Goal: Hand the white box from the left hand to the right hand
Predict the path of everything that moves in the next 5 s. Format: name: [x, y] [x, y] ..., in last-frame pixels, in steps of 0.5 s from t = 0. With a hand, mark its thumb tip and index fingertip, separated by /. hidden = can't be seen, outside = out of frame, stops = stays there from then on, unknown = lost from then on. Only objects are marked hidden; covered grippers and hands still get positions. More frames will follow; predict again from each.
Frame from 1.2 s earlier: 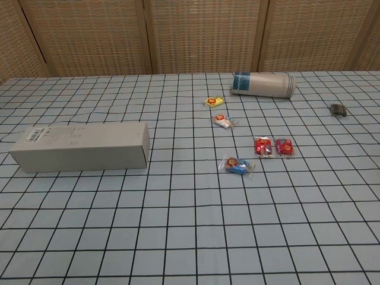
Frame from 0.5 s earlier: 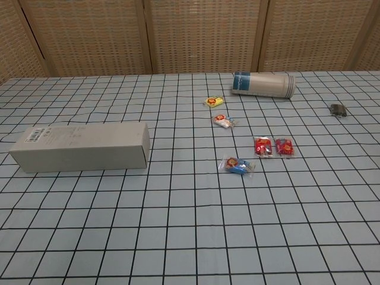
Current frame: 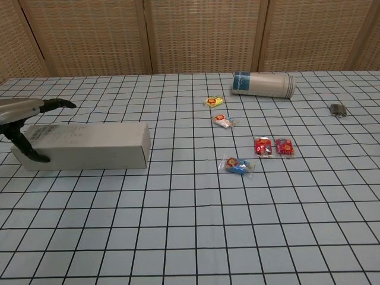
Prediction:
long white cardboard box: [82, 146] [85, 130] [116, 99] [199, 87] [248, 89] [275, 90] [282, 88] [278, 85] [284, 84] [293, 85] [291, 91]
left robot hand: [49, 160]/[76, 107] [58, 152]/[75, 111] [87, 123]/[100, 80] [164, 112]/[177, 67] [209, 115]/[219, 69] [236, 117]/[242, 70] [241, 116]/[245, 66] [237, 112]/[241, 64] [227, 103]/[233, 48] [146, 84]/[136, 16] [46, 72]/[7, 0]
right robot hand: outside outside outside [379, 90]/[328, 12] [362, 94]/[312, 23] [338, 101]/[291, 36] [300, 112]/[264, 53] [297, 108]/[271, 57] [302, 107]/[286, 56] [310, 108]/[294, 58] [308, 114]/[290, 62]

